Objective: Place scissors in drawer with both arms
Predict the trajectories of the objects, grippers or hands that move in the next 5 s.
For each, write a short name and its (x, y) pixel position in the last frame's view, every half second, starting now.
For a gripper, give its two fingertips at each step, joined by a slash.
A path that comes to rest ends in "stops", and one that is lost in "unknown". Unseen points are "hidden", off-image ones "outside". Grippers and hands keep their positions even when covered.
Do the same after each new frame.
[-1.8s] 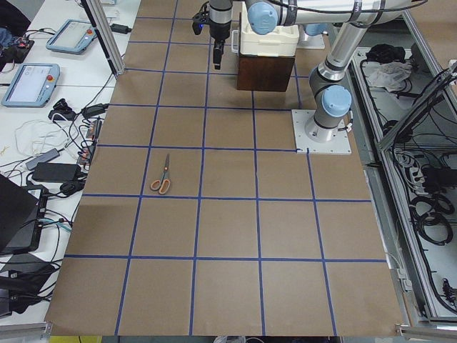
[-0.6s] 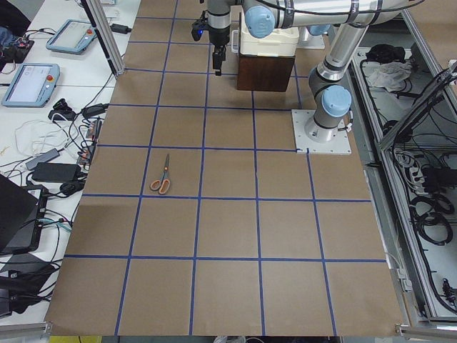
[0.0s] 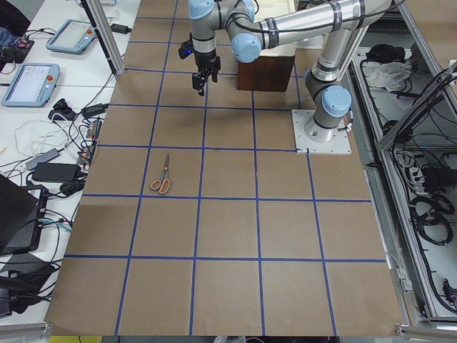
robot's left gripper: (202, 96)/(214, 84) (191, 123)/(208, 112) (178, 142)/(198, 136) (170, 156)/(191, 152) (163, 165)/(183, 162) (158, 169)/(178, 169) (156, 172)/(176, 173) (157, 175)/(176, 176) (161, 179)/(175, 179) (165, 179)/(171, 179) (166, 177)/(167, 177)
robot's right gripper: (217, 20)/(204, 15) (217, 24)/(202, 20) (220, 27)/(204, 26) (225, 27)/(210, 29) (220, 30)/(203, 31) (226, 36)/(210, 39) (228, 34)/(212, 39) (230, 36)/(215, 41) (233, 37)/(218, 43) (235, 39)/(220, 45) (236, 40)/(221, 46)

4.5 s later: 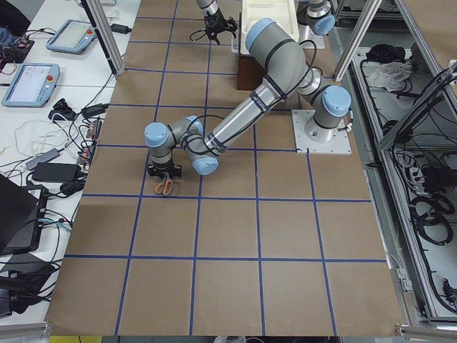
orange-handled scissors: (166, 179) (165, 170) (164, 161) (163, 152) (164, 146) (165, 141) stops
robot's left gripper: (164, 179)/(171, 179) (166, 178)/(167, 178) (163, 170)/(164, 170) (164, 156)/(164, 156) (165, 144)/(165, 144) stops
robot's right gripper: (235, 39)/(220, 45) (236, 40)/(221, 46) (236, 40)/(221, 47) (236, 41)/(222, 48) (237, 42)/(223, 49) (236, 43)/(221, 49) (235, 43)/(220, 49) (235, 43)/(220, 50) (232, 44)/(217, 50) (230, 45)/(215, 50) (225, 46)/(209, 50)

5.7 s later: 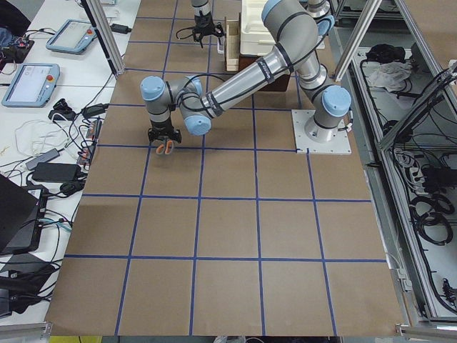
orange-handled scissors: (166, 141) (167, 141) (167, 141) (167, 140) (167, 140) (167, 137) (166, 134) (166, 116) (172, 96) (184, 74) (196, 52)
wooden drawer with white handle: (242, 46) (237, 46) (231, 46) (227, 46) (222, 46) stops
robot's left gripper: (167, 145)/(167, 145) (168, 145)/(168, 145) (169, 144)/(169, 144) (169, 144)/(169, 144) (169, 144)/(169, 144) (168, 142)/(168, 142) (168, 137)/(168, 137) (168, 123)/(168, 123) (171, 97)/(171, 97) (181, 70)/(181, 70) (195, 53)/(195, 53)
robot's right gripper: (220, 45)/(204, 49) (214, 45)/(198, 47) (208, 45)/(192, 47) (203, 44)/(187, 46) (200, 45)/(184, 46) (198, 45)/(182, 46) (200, 39)/(183, 40) (207, 19)/(189, 19) outside outside outside

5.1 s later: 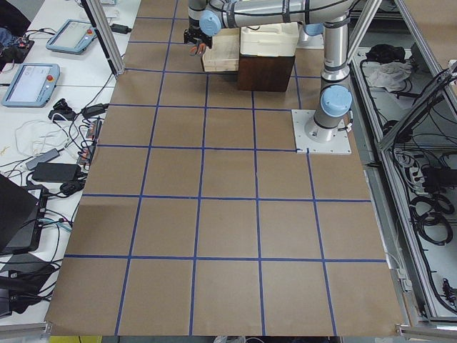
orange-handled scissors: (199, 46) (210, 43) (218, 43) (217, 49) (214, 50) stops
robot's left gripper: (199, 51)/(199, 51) (211, 46)/(211, 46) (220, 46)/(220, 46) (213, 43)/(224, 44) (205, 38)/(223, 40) (194, 40)/(213, 40) (183, 53)/(198, 46) (189, 68)/(196, 54) (202, 71)/(204, 56) (213, 65)/(213, 50) (217, 69)/(216, 54)

